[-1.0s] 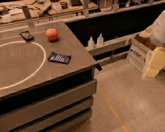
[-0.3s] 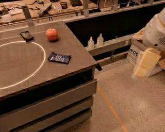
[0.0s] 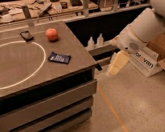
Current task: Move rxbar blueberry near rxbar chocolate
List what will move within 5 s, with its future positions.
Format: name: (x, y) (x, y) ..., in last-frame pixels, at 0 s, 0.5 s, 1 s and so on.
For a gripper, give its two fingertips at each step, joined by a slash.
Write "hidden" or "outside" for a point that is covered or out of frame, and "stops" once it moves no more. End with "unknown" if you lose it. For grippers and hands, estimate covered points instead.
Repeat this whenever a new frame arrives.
robot gripper: (108, 76)/(110, 42) (103, 76)/(106, 43) (91, 78)/(98, 45) (76, 75)/(84, 44) (65, 75)/(75, 46) (59, 72)/(69, 48) (56, 67)/(63, 53) (57, 63)/(61, 55) stops

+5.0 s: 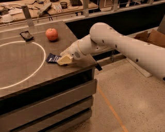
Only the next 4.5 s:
blue rxbar blueberry snack bar: (57, 59) (53, 46) (47, 32) (42, 23) (35, 21) (33, 27) (36, 33) (39, 37) stops
robot gripper: (57, 62)/(60, 55) (53, 49)/(56, 42) (47, 34)/(51, 28) (42, 26)/(45, 19) (35, 23)/(38, 18) (32, 29)/(35, 24) (32, 32)/(37, 19) (32, 32)/(39, 12) (33, 26)/(40, 5) (39, 14)/(47, 0)

